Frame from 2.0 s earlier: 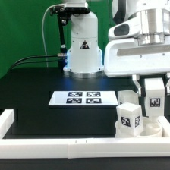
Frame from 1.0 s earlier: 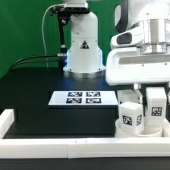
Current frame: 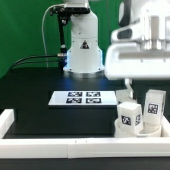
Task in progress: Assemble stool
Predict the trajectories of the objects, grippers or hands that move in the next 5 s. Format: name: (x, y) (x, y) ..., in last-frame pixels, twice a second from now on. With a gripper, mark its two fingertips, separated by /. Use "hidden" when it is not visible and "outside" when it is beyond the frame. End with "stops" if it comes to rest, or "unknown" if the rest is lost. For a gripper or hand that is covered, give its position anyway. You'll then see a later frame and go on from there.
white stool leg: (154, 109) (154, 109) (154, 109) (154, 109) (155, 110) (156, 110) (158, 112) (158, 114) stops
gripper: (141, 102)/(167, 102) (133, 98)/(165, 99) (133, 99)/(166, 100) (141, 101)/outside (147, 101)/(165, 103) (149, 101)/(160, 105) (154, 102)/(157, 107) (158, 102)/(154, 107) (157, 90)/outside (149, 92)/outside (147, 97)/outside

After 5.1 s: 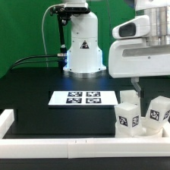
white stool leg: (158, 114) (157, 114) (156, 115) (155, 115) (151, 117) (151, 117) (148, 117) stops
white stool leg: (128, 120) (127, 120) (126, 120) (128, 120) (125, 118) (122, 116) stops
white stool leg: (130, 106) (130, 106) (130, 107) (131, 106) (136, 106) (141, 106) stops
gripper: (146, 97)/outside (148, 107)/outside (150, 109)/(168, 104) (151, 106)/(168, 106) (145, 106)/(161, 109) (146, 104)/(151, 110) (145, 102)/(153, 111) (139, 98)/(168, 103) (137, 99)/outside (134, 101)/(167, 96) (145, 108)/(161, 98)

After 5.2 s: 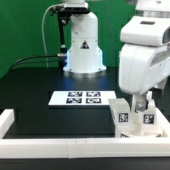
white stool leg: (149, 117) (149, 117) (147, 116) (149, 116) (152, 115) (155, 117) (158, 120) (152, 119) (149, 118) (146, 119) (145, 119)
white stool leg: (121, 116) (121, 116) (118, 115) (118, 114) (121, 112) (122, 113) (124, 114) (118, 115) (114, 115) (112, 115) (111, 114)
white stool leg: (141, 107) (141, 107) (140, 107) (142, 107) (143, 105) (142, 104) (141, 105) (136, 106) (134, 107) stops
round white stool seat: (139, 129) (139, 129) (136, 129) (137, 129) (139, 128) (139, 128) (139, 128) (134, 129) (132, 129) (130, 129) (129, 129)
gripper: (144, 108)/(157, 98) (144, 118)/(158, 108) (145, 116)/(155, 110) (144, 113)/(161, 114) (144, 113)/(161, 117) (153, 110)/(160, 117) (156, 112)/(156, 119) (159, 113)/(154, 119) (158, 102)/outside (152, 102)/outside (138, 93)/outside

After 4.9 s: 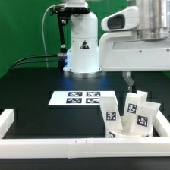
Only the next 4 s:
white stool leg: (145, 119) (145, 119) (145, 119) (145, 119) (147, 119) (145, 120) (139, 121) (133, 120) (127, 119)
white stool leg: (111, 114) (111, 114) (111, 114) (111, 114) (113, 115) (117, 113) (122, 110) (129, 108) (135, 107)
white stool leg: (134, 107) (134, 107) (134, 107) (134, 107) (136, 107) (146, 108) (156, 110) (158, 115) (158, 117)
round white stool seat: (129, 129) (129, 129) (129, 129) (129, 129) (131, 129) (136, 129) (139, 129) stops
gripper: (138, 93)/outside (134, 97)/(168, 93) (133, 104)/(157, 96) (138, 111)/(155, 102) (137, 113)/(150, 107) (133, 113)/(149, 111) (133, 112)/(151, 113) (129, 110)/(143, 115) (124, 104)/(141, 111)

